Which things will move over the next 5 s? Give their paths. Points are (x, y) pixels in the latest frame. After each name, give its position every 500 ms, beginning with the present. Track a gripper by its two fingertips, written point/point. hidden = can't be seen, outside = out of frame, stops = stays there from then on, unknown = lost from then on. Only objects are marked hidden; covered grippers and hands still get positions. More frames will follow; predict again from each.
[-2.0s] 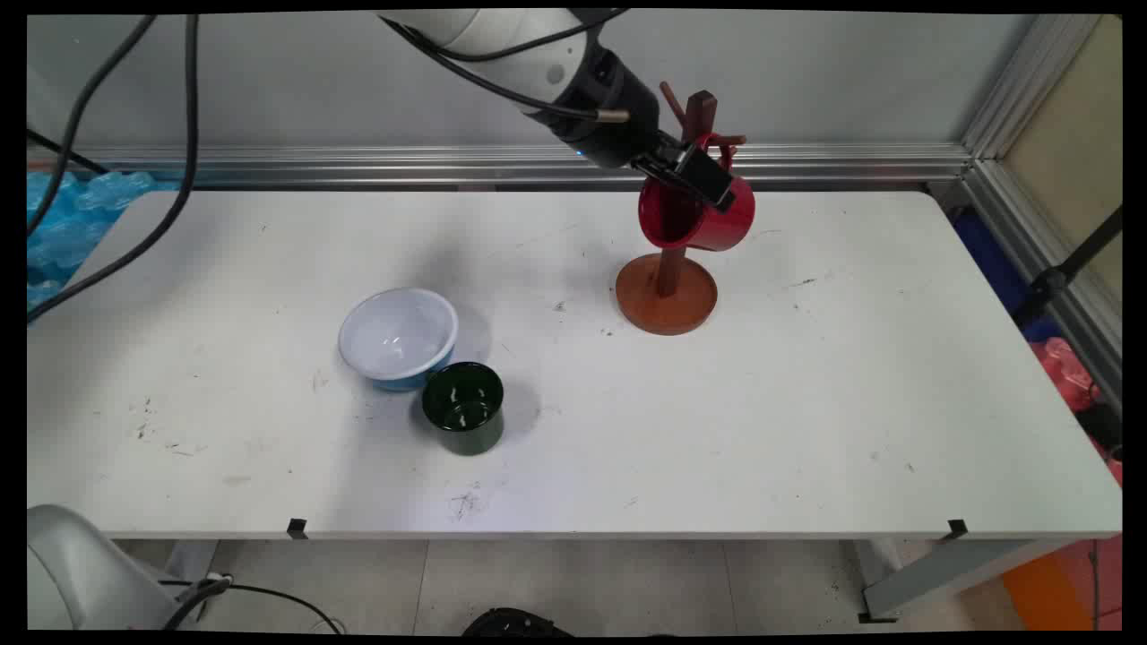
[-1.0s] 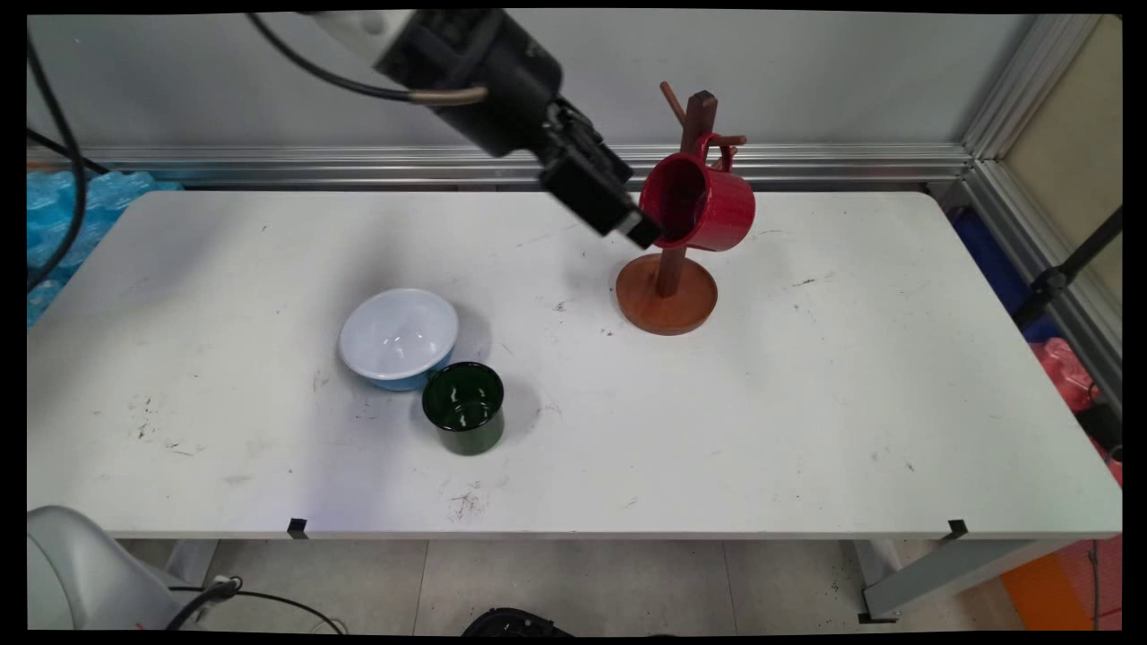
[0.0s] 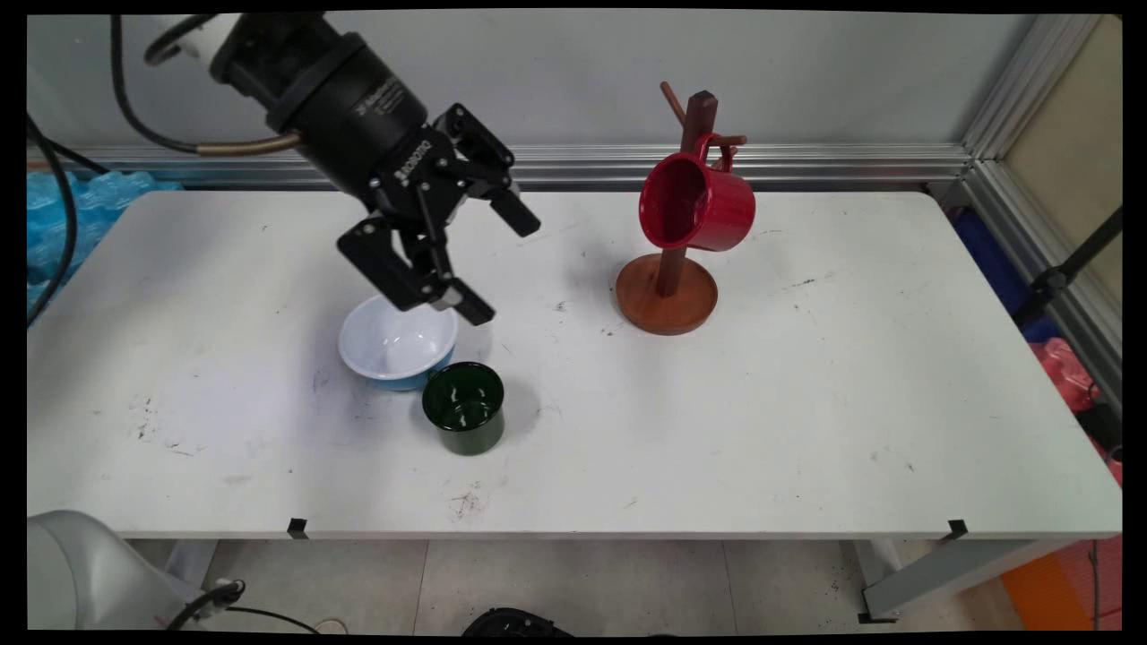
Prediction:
black robot gripper: (486, 319)/(532, 229) (464, 324)/(519, 236) (488, 308)/(532, 221) (549, 287)/(574, 214) (618, 270)/(625, 217) (687, 253)/(676, 221) (731, 252)/(707, 222) (761, 257)/(726, 222) (746, 242)/(729, 228) (742, 237)/(725, 224) (740, 233)/(724, 221)

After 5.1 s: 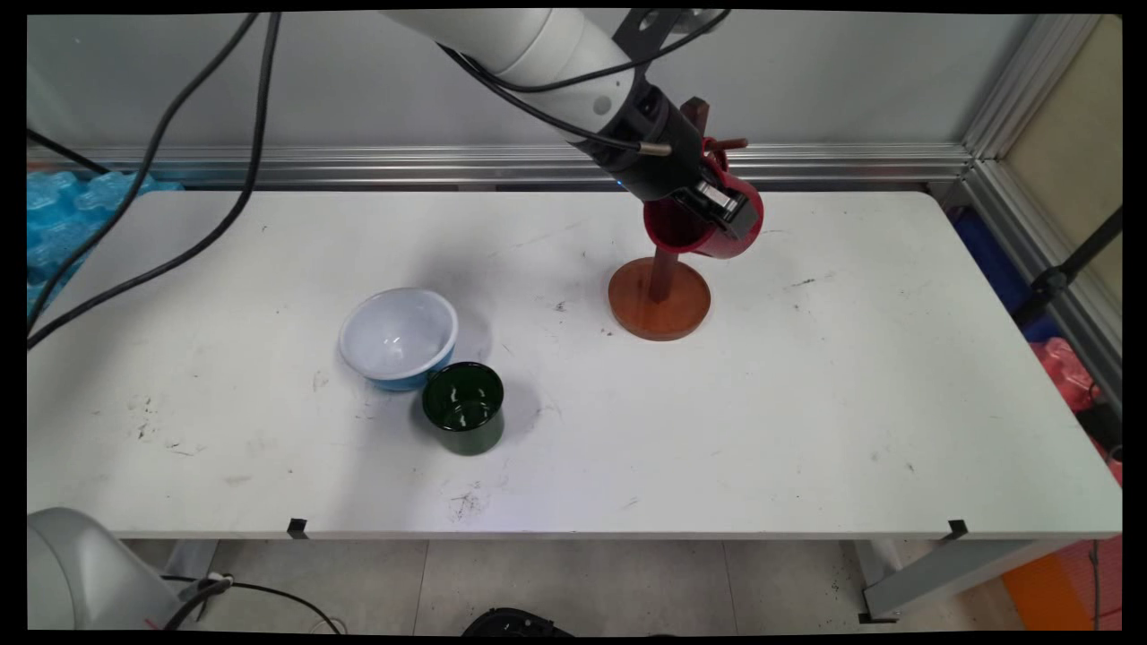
red mug: (704, 210) (713, 209) (733, 202) (699, 215) (666, 228) (627, 238) (518, 208) (464, 185) (442, 196) (441, 227) (446, 245)
black robot gripper: (740, 233)/(724, 220) (747, 225)/(731, 215) (763, 220)/(747, 210) (725, 241)/(711, 227) (686, 262)/(675, 245) (642, 279)/(634, 260) (522, 249)/(518, 231) (464, 226)/(462, 210) (438, 233)/(438, 217) (428, 261)/(430, 245) (424, 274)/(428, 259)

